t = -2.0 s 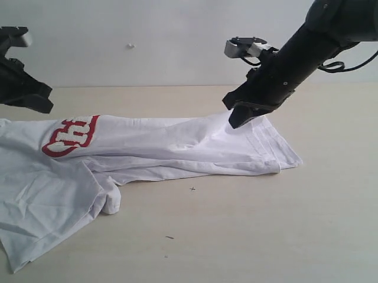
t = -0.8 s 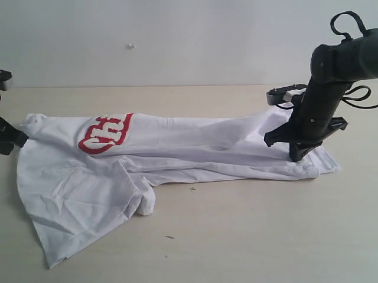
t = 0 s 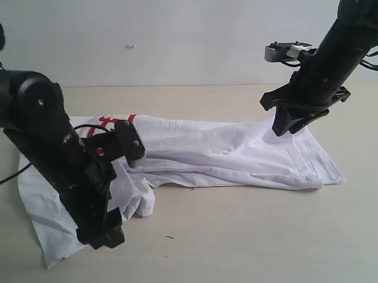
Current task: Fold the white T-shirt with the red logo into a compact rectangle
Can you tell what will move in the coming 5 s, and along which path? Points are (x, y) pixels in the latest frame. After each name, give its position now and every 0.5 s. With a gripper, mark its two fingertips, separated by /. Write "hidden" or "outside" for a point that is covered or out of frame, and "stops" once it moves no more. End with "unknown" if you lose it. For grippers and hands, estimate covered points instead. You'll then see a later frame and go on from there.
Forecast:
white T-shirt with red logo: (157, 166) (157, 166) (157, 166) (145, 193) (151, 186) (162, 173) (162, 175) (162, 177) stops
robot's left gripper: (107, 201)/(120, 241) (101, 218)/(113, 255) (97, 227)/(97, 230) (67, 280)/outside (66, 228)/(65, 231) (88, 143)/(88, 146) (93, 132)/(100, 167) (88, 124)/(100, 161) (93, 147)/(106, 174) (71, 108)/(95, 127) (105, 172)/(112, 209)
robot's right gripper: (274, 134)/(289, 132) (273, 134)/(288, 132) (273, 134)/(288, 131) (273, 133)/(288, 131) (272, 134)/(287, 131) (271, 130)/(286, 127) (271, 130)/(286, 127) (270, 129)/(286, 127) (270, 130)/(285, 128) (269, 130)/(284, 128) (267, 130)/(282, 128)

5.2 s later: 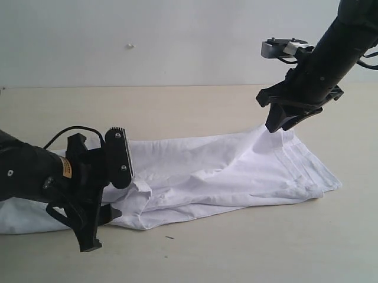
robot's left gripper: (113, 182)/(119, 218) (114, 185)/(116, 193) (128, 146)/(129, 151) (92, 199)/(92, 210) (102, 193)/(102, 212) (100, 188)/(100, 195) (114, 151)/(114, 157) (105, 111)/(110, 142) (75, 167)/(77, 168) (40, 205)/(41, 205) (38, 168)/(39, 168)
robot's right gripper: (267, 130)/(282, 128) (266, 130)/(281, 128) (266, 130)/(281, 128) (267, 129)/(282, 126) (267, 105)/(282, 103) (267, 103)/(281, 101) (266, 102)/(281, 100) (266, 101)/(280, 100) (275, 111)/(275, 111) (293, 170)/(293, 170) (300, 187)/(300, 187)

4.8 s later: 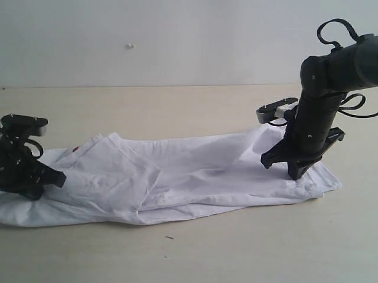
white T-shirt with red logo: (161, 177) (159, 183) (160, 186) (162, 186) (162, 186) (162, 186) (162, 186) (162, 186) (162, 186) (151, 175) (183, 172)
robot's left gripper: (40, 197)/(41, 197) (29, 138)/(30, 138) (23, 142)/(23, 142) (12, 137)/(12, 137) (11, 146)/(12, 146) outside/(18, 132) outside/(12, 147) (5, 162)/(24, 150) (31, 164)/(33, 163) (12, 102)/(15, 101) (167, 108)/(171, 109)
robot's right gripper: (294, 179)/(294, 179) (281, 211)/(281, 211) (332, 195)/(332, 195) (264, 173)/(264, 173) (319, 176)/(319, 176) (290, 163)/(290, 163) (282, 164)/(283, 164) (266, 167)/(266, 167) (266, 167)/(266, 167) (263, 156)/(263, 156) (267, 90)/(268, 90)

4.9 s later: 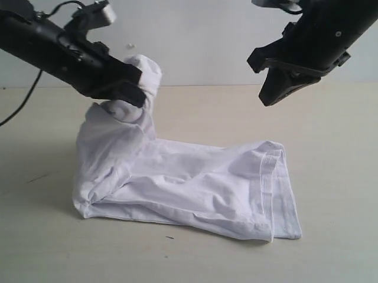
white T-shirt with red logo: (177, 170) (207, 182) (206, 190) (206, 190) (206, 190) (204, 186) (193, 177) (180, 173) (180, 173) (180, 173) (157, 167)
robot's left gripper: (144, 103)/(147, 103) (224, 143)/(243, 150) (245, 158)/(289, 190) (122, 116)/(140, 134) (91, 111)/(91, 111) (146, 162)/(146, 162) (133, 187)/(133, 187) (105, 164)/(105, 164) (156, 115)/(156, 115) (242, 169)/(243, 170) (170, 174)/(170, 174)
robot's right gripper: (263, 101)/(264, 101) (289, 45)/(289, 45) (290, 44)/(291, 44) (285, 80)/(285, 80) (262, 145)/(262, 145) (257, 179)/(257, 179) (237, 155)/(237, 155) (232, 143)/(233, 143) (240, 55)/(240, 55) (250, 46)/(250, 46) (250, 48)/(251, 48)

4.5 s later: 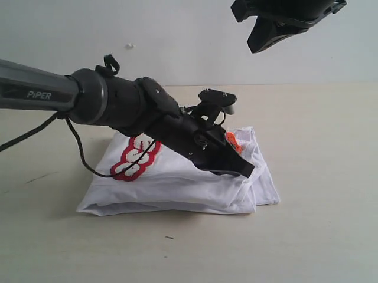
white T-shirt with red logo: (180, 173) (157, 167) (134, 161) (123, 158) (120, 158) (116, 157) stops
robot's left gripper: (242, 169)/(243, 170) (170, 174)/(170, 174) (124, 162)/(125, 162) (116, 159)/(117, 159) (114, 153)/(114, 153) (101, 86)/(101, 86) outside outside outside stops
robot's right gripper: (250, 46)/(250, 46) (250, 48)/(251, 48) (250, 48)/(251, 48) (251, 49)/(251, 49) (251, 49)/(251, 49) (268, 12)/(268, 12) outside outside outside outside outside

